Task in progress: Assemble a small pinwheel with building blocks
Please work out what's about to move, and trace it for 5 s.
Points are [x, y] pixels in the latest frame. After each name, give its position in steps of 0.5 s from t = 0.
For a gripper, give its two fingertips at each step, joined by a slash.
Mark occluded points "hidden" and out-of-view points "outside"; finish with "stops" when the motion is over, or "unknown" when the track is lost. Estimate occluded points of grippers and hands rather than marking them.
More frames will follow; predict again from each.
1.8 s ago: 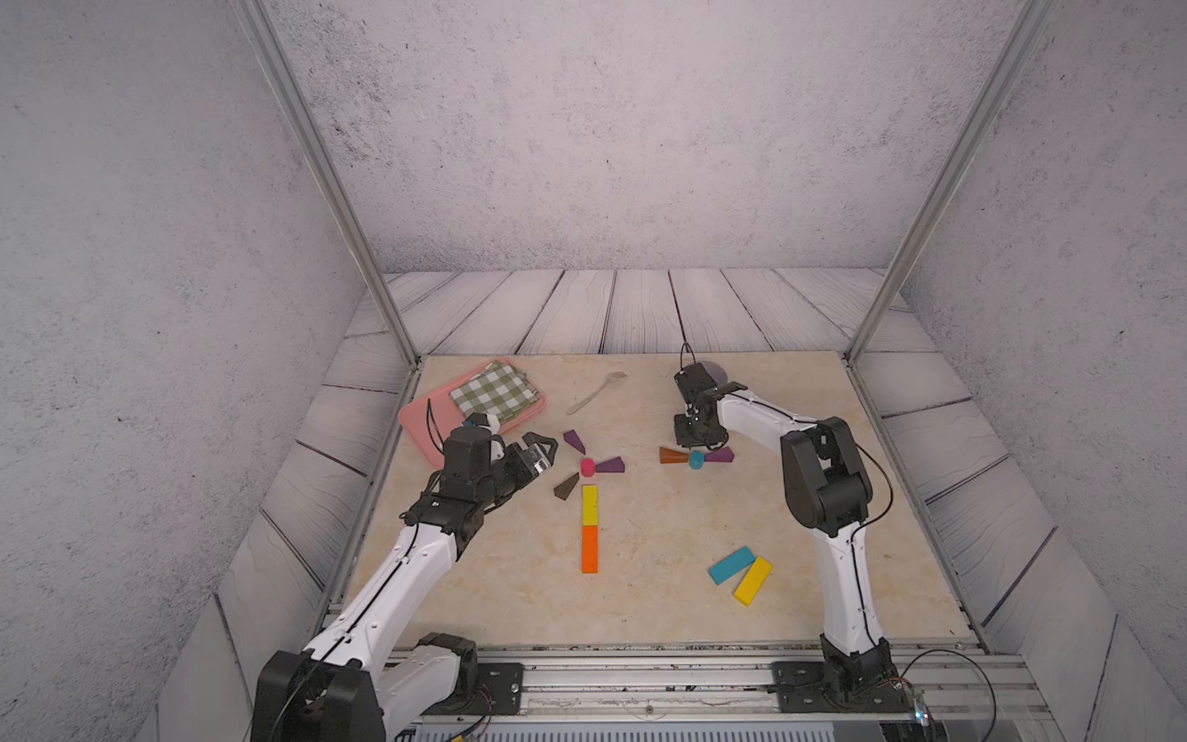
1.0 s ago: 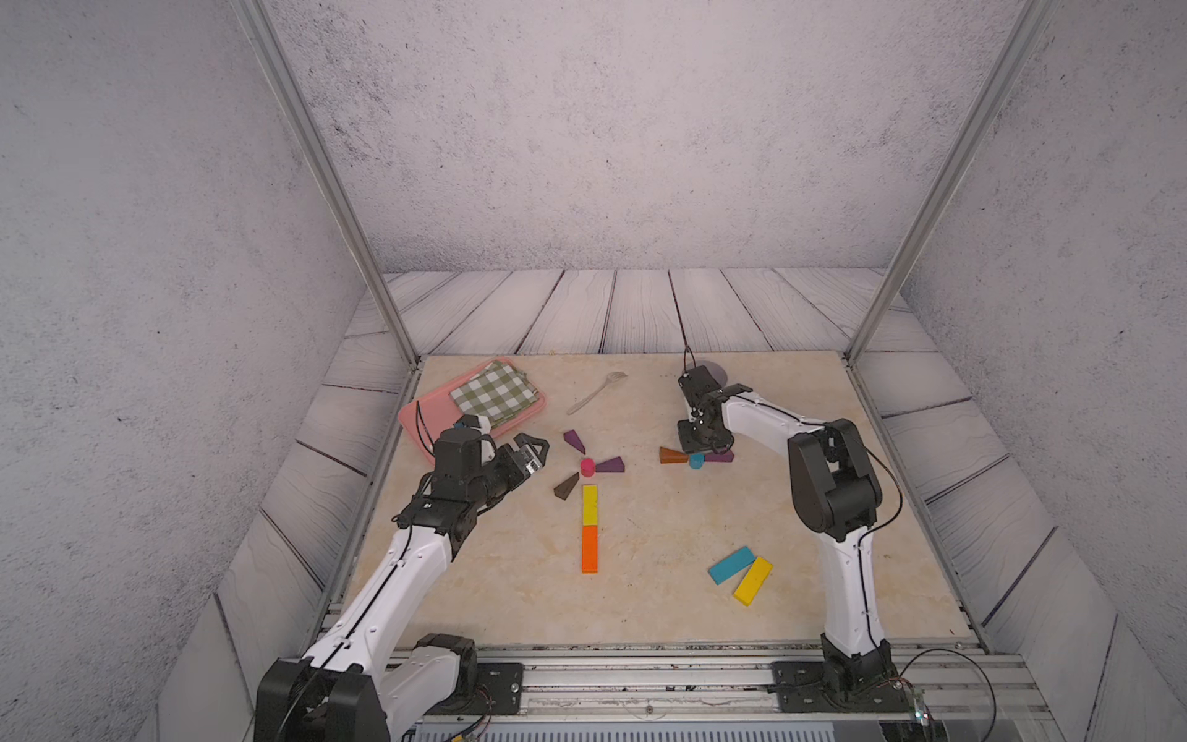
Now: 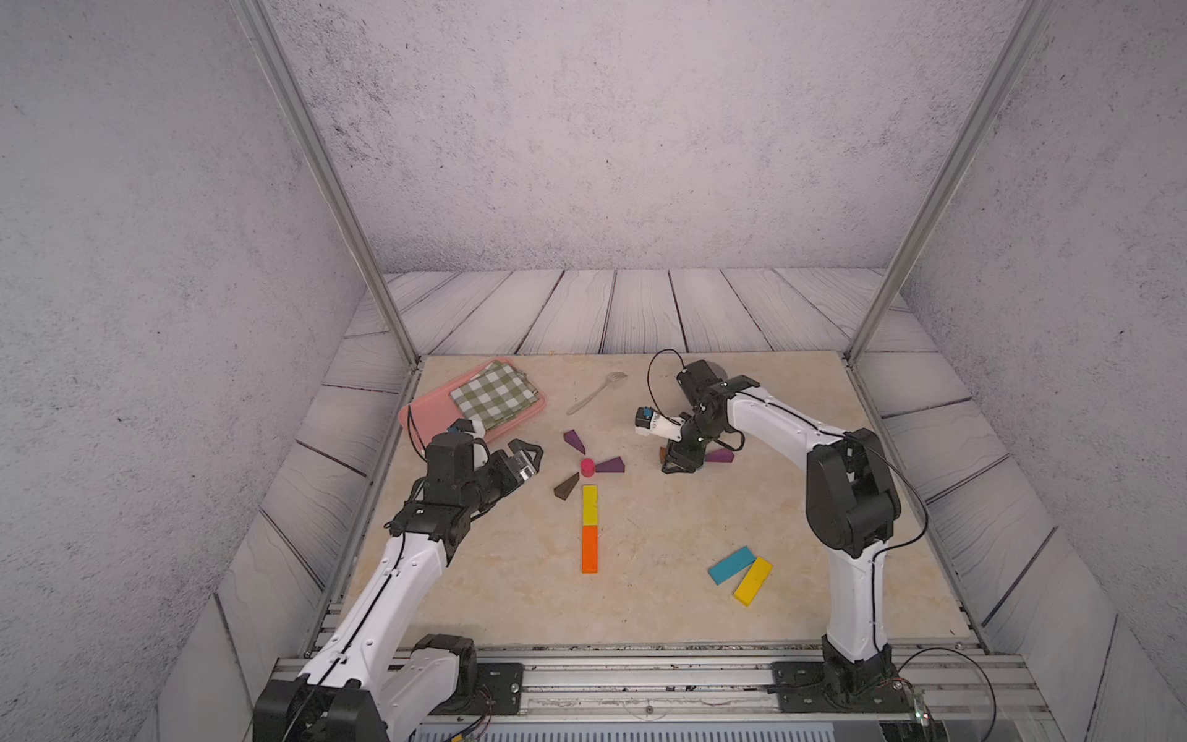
robot's left gripper: [509, 474]/[540, 450] [508, 475]/[539, 450] [504, 475]/[535, 449] [503, 475]/[533, 449] [502, 476]/[532, 450] [500, 476]/[531, 450] [483, 474]/[518, 449] stops
robot's right gripper: [663, 471]/[669, 450] [667, 465]/[669, 444] [669, 469]/[669, 454] [672, 478]/[671, 465] [671, 480]/[669, 466] [664, 448]/[680, 409] [689, 511]/[733, 518] [713, 553]/[746, 567] [712, 552]/[743, 566] [700, 533]/[724, 539] [705, 541]/[735, 541]

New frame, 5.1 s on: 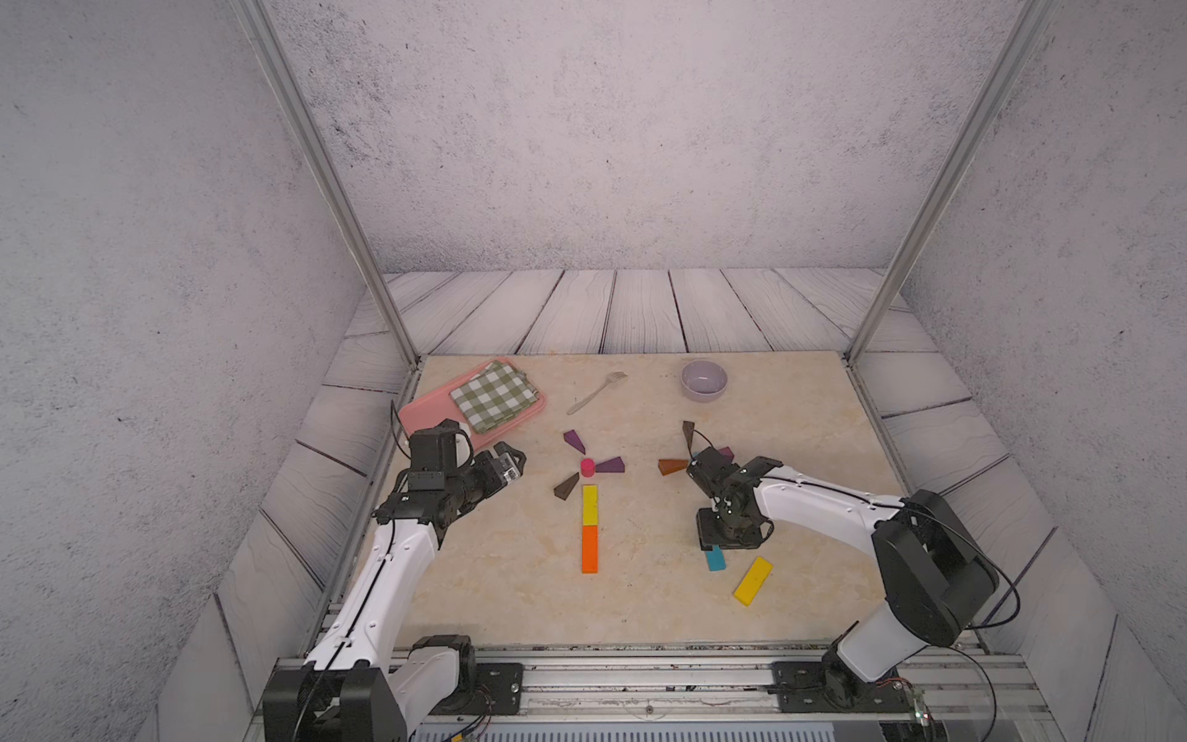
blue rectangular block: [712, 547] [712, 544] [714, 519] [714, 514] [712, 513] [708, 505] stops
robot's right gripper: [705, 545]/[735, 544] [704, 541]/[719, 538] [700, 511]/[715, 509] [698, 514]/[723, 510] [703, 513]/[723, 510] [699, 503]/[714, 500] [700, 497]/[716, 495] [705, 493]/[740, 491] [747, 566]/[798, 586] [738, 576]/[769, 586] [729, 560]/[745, 560]

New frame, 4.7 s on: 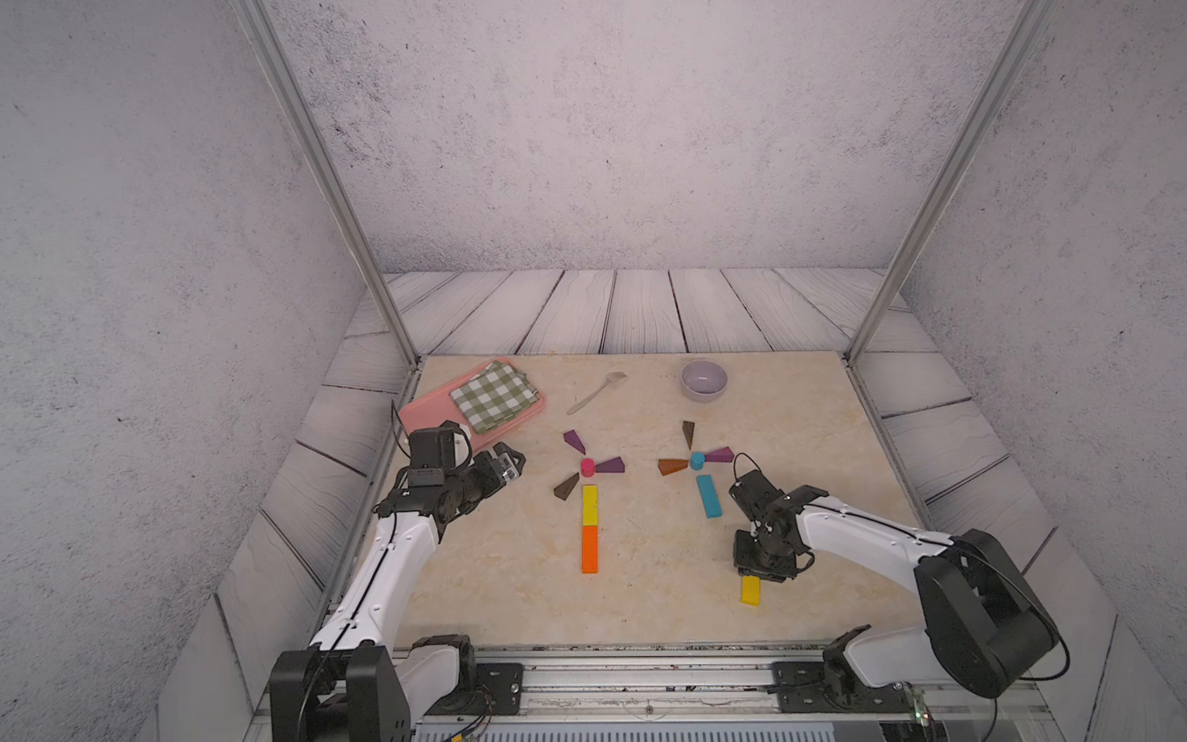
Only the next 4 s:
yellow rectangular block: [749, 581] [738, 564] [728, 547] [723, 539] stops
robot's left gripper: [490, 483]/[523, 458] [489, 484]/[522, 458] [488, 484]/[521, 458] [487, 484]/[521, 458] [486, 483]/[520, 458] [485, 483]/[519, 458] [485, 483]/[519, 458] [470, 487]/[507, 460] [415, 483]/[461, 462]
robot's right gripper: [741, 572]/[758, 576] [718, 543]/[733, 542] [714, 536]/[728, 534] [715, 536]/[730, 534] [713, 535]/[729, 532] [711, 533]/[726, 531] [705, 532]/[728, 529] [717, 484]/[765, 476] [787, 468]/[837, 471]

